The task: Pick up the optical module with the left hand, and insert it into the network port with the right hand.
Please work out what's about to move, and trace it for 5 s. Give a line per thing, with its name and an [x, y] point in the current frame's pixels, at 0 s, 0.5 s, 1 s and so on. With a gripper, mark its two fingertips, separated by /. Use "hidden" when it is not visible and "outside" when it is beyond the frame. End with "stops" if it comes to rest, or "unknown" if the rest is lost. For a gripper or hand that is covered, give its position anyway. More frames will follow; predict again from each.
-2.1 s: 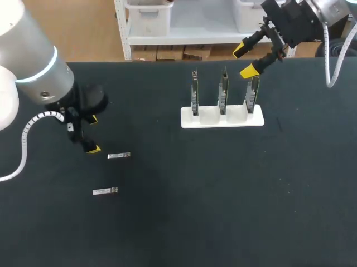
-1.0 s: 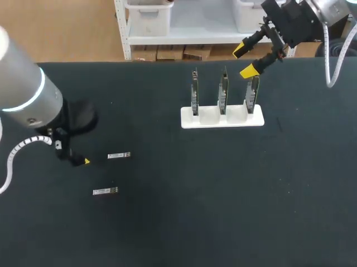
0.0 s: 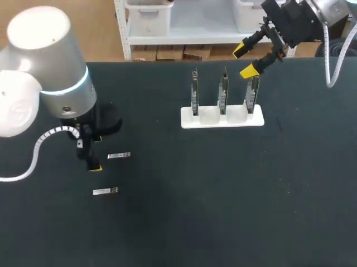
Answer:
silver optical module: [119, 155] [119, 155] [119, 155] [119, 155] [119, 155] [119, 155] [119, 155] [119, 155] [119, 154] [118, 144] [108, 145]
robot's left gripper: [98, 141]/[98, 169] [99, 144]/[99, 170] [103, 144]/[104, 171] [108, 146]/[109, 172] [111, 145]/[111, 171] [111, 146]/[112, 172] [113, 146]/[113, 172] [112, 151]/[113, 166] [111, 156]/[111, 160] [110, 146]/[111, 150] [100, 147]/[101, 151]

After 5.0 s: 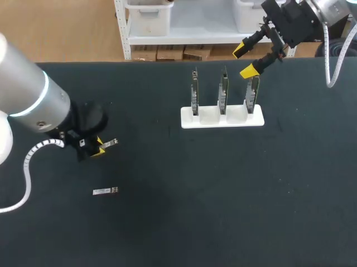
silver optical module: [108, 145] [117, 130] [127, 116] [149, 93] [179, 65] [192, 61] [204, 56] [212, 52] [224, 51] [227, 52] [230, 55]
robot's left gripper: [100, 147]/[101, 151] [115, 129]/[116, 133] [126, 114]/[126, 118] [137, 102]/[138, 106] [175, 69]/[175, 73] [197, 64]/[197, 68] [197, 61]/[197, 65] [210, 57]/[211, 61] [220, 59]/[221, 63] [226, 61]/[226, 64] [229, 62]/[229, 65]

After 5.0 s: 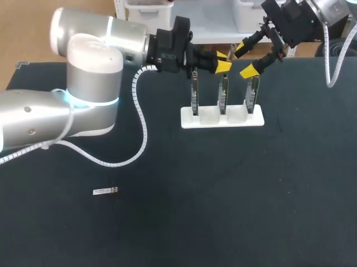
robot's right gripper: [242, 74]/[235, 56] [242, 74]/[235, 56] [242, 74]/[235, 56] [242, 74]/[235, 56] [242, 74]/[235, 56] [242, 74]/[235, 56] [242, 74]/[235, 56] [242, 74]/[235, 56] [245, 67]/[240, 47] [246, 65]/[239, 44] [240, 65]/[233, 43]

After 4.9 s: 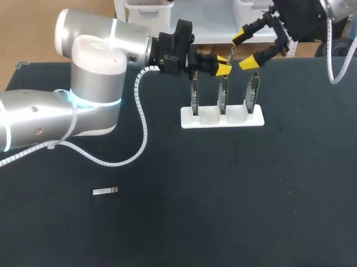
robot's left gripper: [229, 66]/[229, 69] [229, 66]/[229, 69] [229, 66]/[229, 69] [229, 66]/[229, 69] [229, 66]/[229, 69] [229, 65]/[229, 68] [227, 59]/[231, 76] [225, 55]/[229, 77] [216, 54]/[219, 79] [214, 59]/[220, 83] [214, 59]/[219, 83]
robot's right gripper: [241, 65]/[234, 43] [237, 64]/[230, 42] [236, 62]/[229, 41] [234, 63]/[228, 41] [232, 58]/[229, 46] [232, 54]/[231, 51] stops

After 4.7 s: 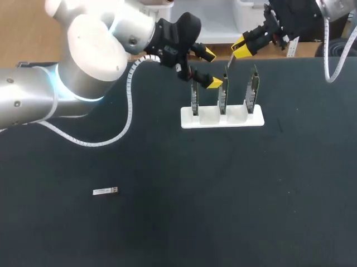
silver optical module: [232, 58] [232, 59] [231, 61] [227, 63] [227, 63] [226, 64] stops
robot's right gripper: [235, 54]/[234, 50] [235, 55]/[234, 51] [234, 56]/[233, 53] [228, 58]/[227, 54] [227, 57]/[226, 54] [228, 59]/[227, 56] stops

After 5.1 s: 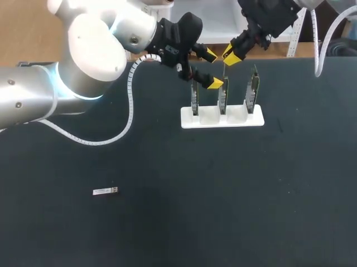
robot's right gripper: [226, 61]/[225, 58] [227, 62]/[226, 58] [226, 61]/[225, 58] [227, 61]/[226, 58] [227, 62]/[226, 58] [226, 64]/[225, 60] [226, 65]/[225, 62] [227, 66]/[226, 63] [227, 70]/[226, 63] [233, 70]/[229, 51] [242, 72]/[238, 51]

